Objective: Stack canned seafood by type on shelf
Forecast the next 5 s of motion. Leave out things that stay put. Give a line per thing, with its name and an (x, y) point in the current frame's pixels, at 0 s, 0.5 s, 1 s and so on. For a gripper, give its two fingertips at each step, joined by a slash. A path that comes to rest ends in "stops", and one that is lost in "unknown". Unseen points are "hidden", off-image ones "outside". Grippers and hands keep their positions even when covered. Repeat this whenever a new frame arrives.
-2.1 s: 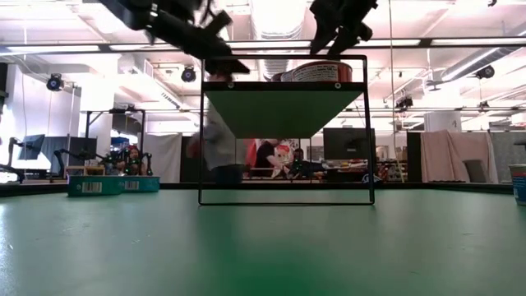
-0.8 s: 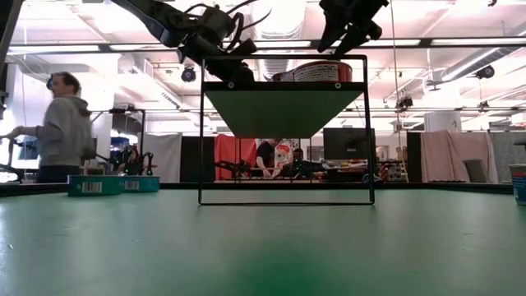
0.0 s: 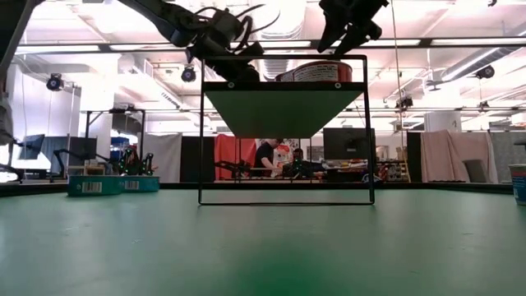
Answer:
robot's left gripper: (271, 100)/(271, 100) (268, 99)/(268, 99) (255, 76)/(255, 76) (256, 84)/(256, 84) (253, 89)/(253, 89) (245, 95)/(245, 95) (247, 85)/(247, 85) (250, 82)/(250, 82) (240, 52)/(240, 52) (208, 50)/(208, 50) (158, 111)/(158, 111)
robot's right gripper: (319, 52)/(334, 57) (319, 52)/(334, 57) (322, 64)/(336, 67) (319, 62)/(334, 66) (319, 62)/(335, 66) (320, 62)/(335, 67) (320, 62)/(335, 66) (320, 62)/(335, 66) (317, 53)/(331, 58) (317, 22)/(328, 34) (321, 13)/(332, 24)

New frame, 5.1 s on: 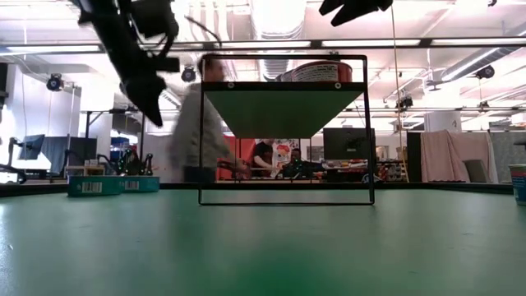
blue tuna can: (139, 184) (140, 184) (140, 184) (141, 185) (141, 185) (141, 185) (135, 186) (123, 187) (109, 188) stops
green seafood can: (95, 186) (95, 186) (95, 186) (95, 186) (95, 186) (91, 186) (86, 186) stops
robot's left gripper: (159, 124)/(159, 124) (147, 156)/(147, 156) (141, 178)/(141, 178) (136, 172)/(136, 172) (140, 177)/(140, 177) (142, 178)/(142, 178) (132, 180)/(132, 180) (112, 176)/(112, 176) (103, 167)/(103, 167) (115, 160)/(115, 160) (103, 179)/(103, 179)

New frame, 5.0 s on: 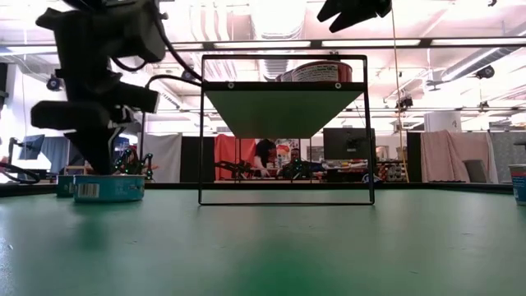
blue tuna can: (108, 188) (95, 192) (97, 193) (91, 198) (89, 202) (92, 204) (92, 204) (92, 204) (93, 204) (96, 203) (101, 203)
robot's left gripper: (103, 179)/(103, 179) (91, 178)/(91, 178) (85, 187)/(85, 187) (78, 188)/(78, 188) (78, 184)/(78, 184) (102, 124)/(102, 124) (21, 115)/(21, 115) outside outside (45, 133)/(45, 133) (38, 166)/(38, 166)
robot's right gripper: (320, 22)/(330, 31) (320, 21)/(330, 31) (319, 7)/(331, 23) outside outside/(373, 12) outside/(386, 15) outside/(378, 32) outside/(345, 59) (291, 62)/(339, 134) (228, 120)/(282, 181) (191, 135)/(244, 198)

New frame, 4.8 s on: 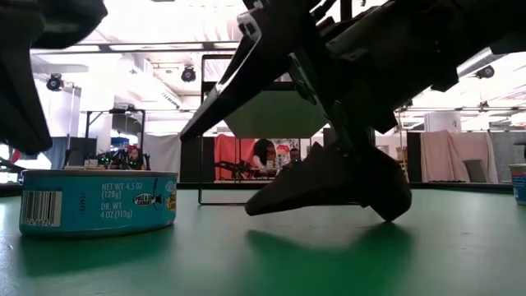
blue tuna can: (99, 203) (105, 203) (101, 195) (84, 160) (70, 160) (100, 160) (112, 159) (203, 76) (258, 28) (292, 0) hidden
robot's left gripper: (38, 148)/(38, 148) (40, 175)/(40, 175) (32, 185)/(32, 185) (8, 207)/(8, 207) (17, 201)/(17, 201) (20, 197)/(20, 197) (23, 195)/(23, 195) (32, 135)/(32, 135) (127, 100)/(127, 100) (187, 14)/(187, 14) outside
robot's right gripper: (196, 136)/(250, 198) (176, 138)/(229, 202) (163, 131)/(219, 200) (152, 129)/(211, 187) (132, 111)/(182, 146) (112, 114)/(161, 137) (125, 136)/(145, 144) (204, 73)/(217, 88) outside outside outside

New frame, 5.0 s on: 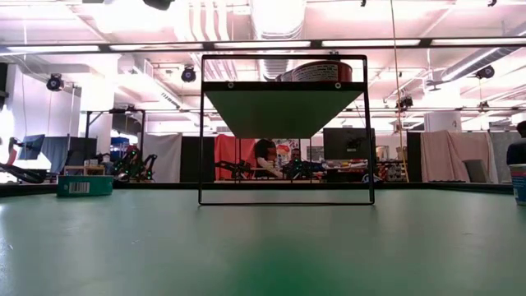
blue tuna can: hidden (282, 0) (281, 0) (279, 0) (270, 0) (263, 0) (257, 7) (245, 25) (242, 49) (247, 65) (249, 70)
robot's left gripper: outside outside outside outside outside outside outside outside (235, 48)/(237, 34) (237, 71)/(240, 56) (240, 77)/(243, 61)

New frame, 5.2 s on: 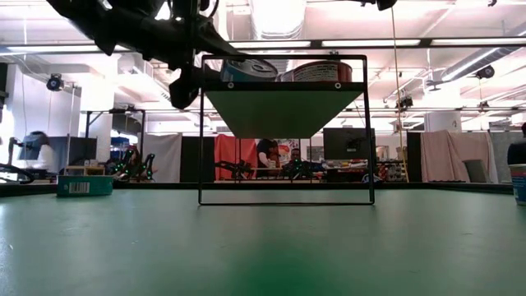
blue tuna can: (249, 72) (249, 74) (251, 74) (250, 77) (248, 81) (248, 81) (249, 81) (250, 83) hidden hidden hidden
robot's left gripper: (239, 80)/(243, 61) (238, 82)/(244, 60) (239, 78)/(248, 50) (231, 83)/(241, 61) (235, 72)/(244, 51) (229, 36)/(228, 33) (232, 70)/(232, 70) (236, 81)/(236, 81) (242, 88)/(242, 88) (241, 92)/(241, 92) (238, 94)/(238, 94)

